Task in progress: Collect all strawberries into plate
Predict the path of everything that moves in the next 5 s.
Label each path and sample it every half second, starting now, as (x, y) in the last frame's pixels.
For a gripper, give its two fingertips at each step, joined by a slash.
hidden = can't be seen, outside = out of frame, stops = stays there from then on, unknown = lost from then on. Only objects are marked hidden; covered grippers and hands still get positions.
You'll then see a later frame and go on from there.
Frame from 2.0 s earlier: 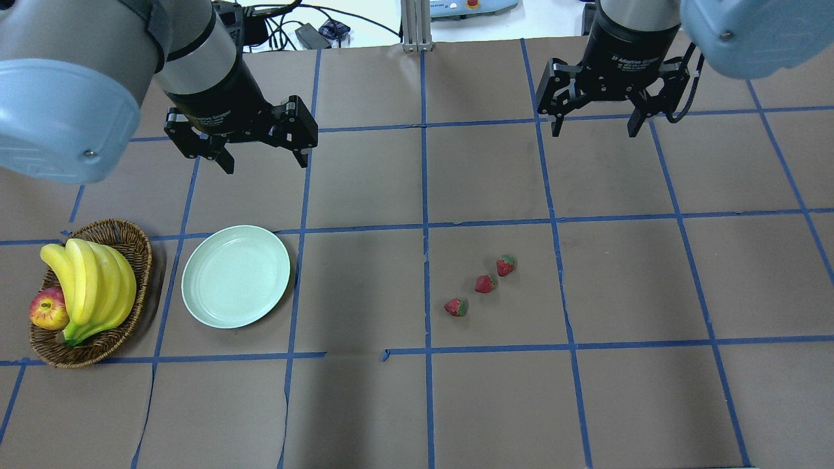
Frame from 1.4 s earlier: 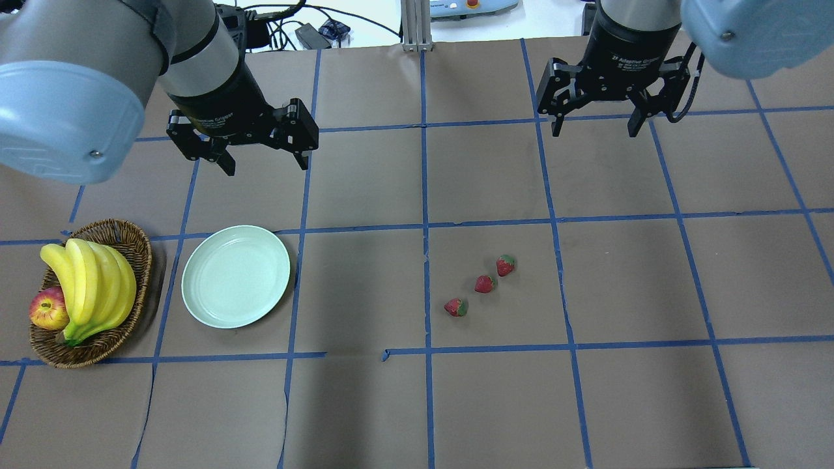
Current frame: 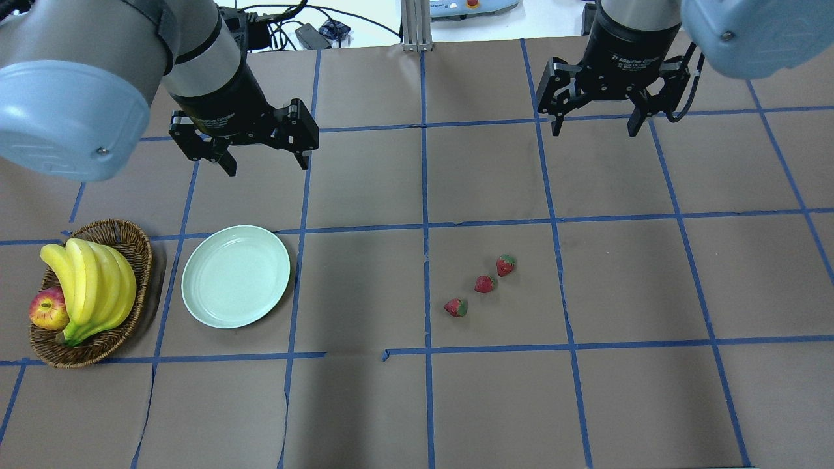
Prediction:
red strawberry: (506, 264) (506, 264) (506, 264) (506, 264) (506, 264) (506, 264) (500, 259) (487, 245) (473, 230) (429, 247) (386, 268)
robot's right gripper: (558, 130)/(628, 131) (548, 157)/(611, 157) (528, 195)/(581, 197) (498, 220)/(546, 229) (493, 245)/(539, 257) (499, 259)/(531, 269) (500, 262)/(528, 271) (505, 264)/(521, 269) (478, 227)/(494, 233) (408, 245)/(426, 249) (379, 265)/(396, 268)

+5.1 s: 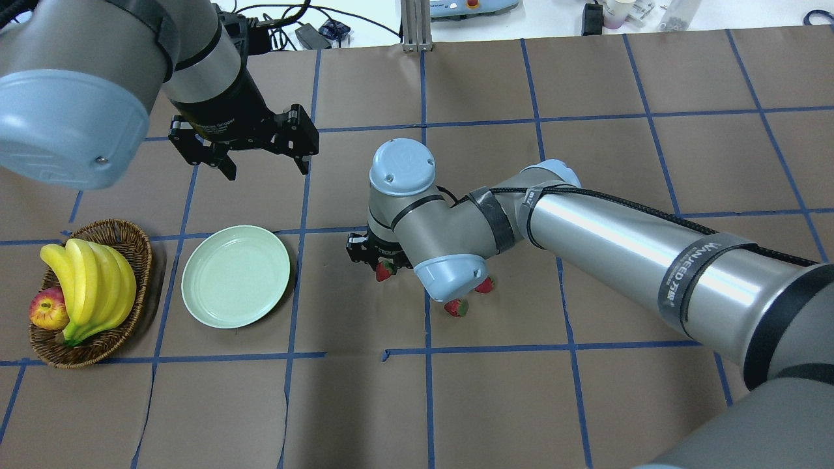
red strawberry: (485, 284) (485, 284) (485, 284) (485, 284) (485, 284) (485, 285) (482, 275) (444, 256) (389, 257) (355, 267) (355, 273)
robot's right gripper: (378, 266)/(396, 269) (373, 260)/(418, 266) (445, 252)/(493, 258) (472, 269)/(517, 287) (473, 277)/(513, 296) (476, 285)/(504, 299) (481, 283)/(495, 290) (436, 251)/(451, 258) (365, 267)/(380, 272) (346, 269)/(361, 274) (341, 260)/(372, 270)

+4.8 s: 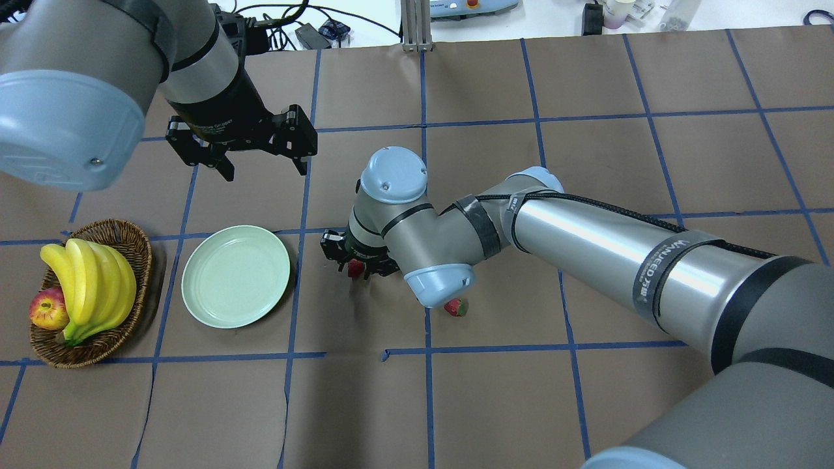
red strawberry: (456, 307) (456, 307) (456, 307) (456, 307) (456, 307) (456, 307) (453, 304) (427, 297) (399, 296) (379, 297) hidden
robot's right gripper: (346, 267)/(365, 273) (338, 247)/(384, 261) (378, 254)/(426, 264) (412, 289)/(460, 294) (427, 306)/(474, 311) (443, 316)/(468, 318) (449, 314)/(461, 315) (430, 305)/(442, 306) (381, 304)/(393, 306) (373, 303)/(389, 306) (382, 279)/(429, 287)

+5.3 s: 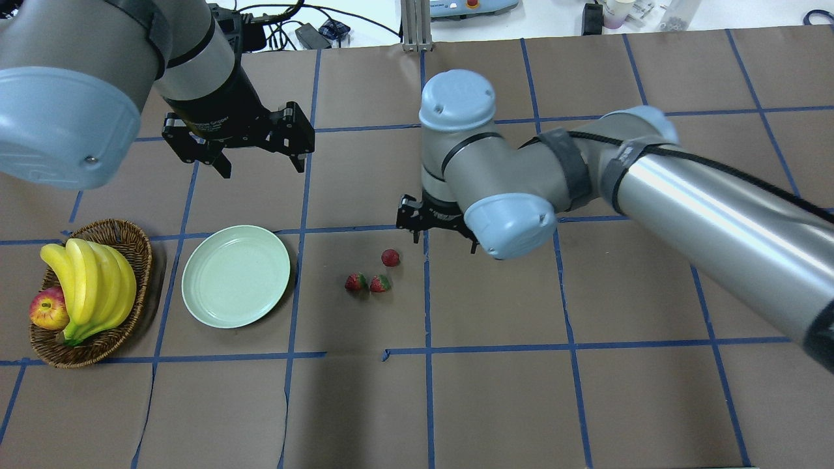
robot's left gripper: (232, 173)/(299, 166) (234, 177)/(301, 170) (234, 175)/(301, 168) (233, 144)/(301, 137) (233, 144)/(301, 137) (249, 165)/(313, 157) (288, 238)/(345, 227) (314, 277)/(360, 250) (337, 273)/(363, 234) (342, 261)/(358, 218) (344, 284)/(355, 240)
robot's right gripper: (421, 239)/(472, 249) (500, 190)/(562, 199) (545, 149)/(615, 157) (532, 136)/(602, 141) (531, 125)/(602, 123) (531, 126)/(602, 124) (531, 126)/(602, 124) (530, 127)/(601, 126) (531, 125)/(602, 124) (540, 112)/(612, 111) (545, 112)/(618, 111)

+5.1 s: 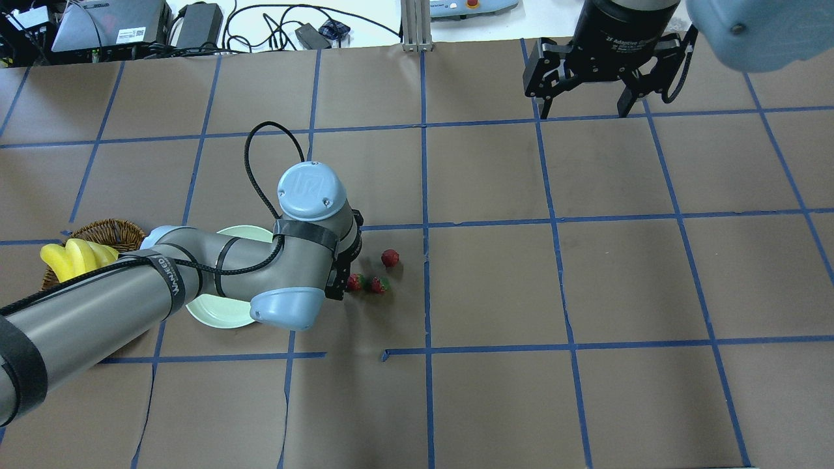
red strawberry: (356, 283) (358, 281) (360, 279) (353, 276) (307, 270) (241, 271) (228, 293) (240, 312) stops
robot's left gripper: (344, 286)/(355, 243) (346, 296)/(357, 255) (350, 288)/(357, 269) (350, 284)/(356, 270) (292, 276)/(300, 263) (227, 270)/(236, 257) (221, 277)/(248, 241) (290, 264)/(325, 229) (341, 269)/(388, 255) (352, 290)/(396, 288) (358, 287)/(395, 287)

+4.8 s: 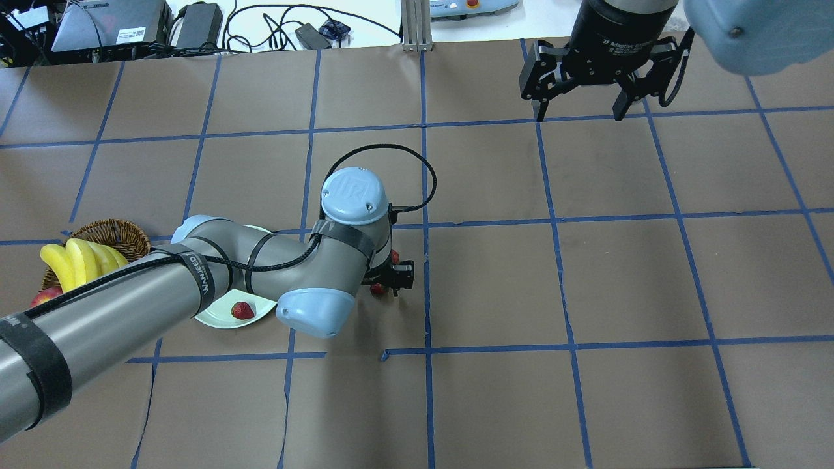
red strawberry: (380, 287) (380, 285) (379, 284) (378, 280) (336, 274) (279, 274) (210, 279) (217, 280) (229, 286) stops
robot's left gripper: (355, 291)/(395, 290) (359, 286)/(396, 286) (365, 287)/(391, 287) (366, 279)/(384, 280) (316, 277)/(334, 275) (220, 271)/(239, 269) (194, 287)/(232, 283) (226, 263)/(276, 256) (303, 236)/(349, 228) (356, 246)/(397, 237) (373, 259)/(409, 252)

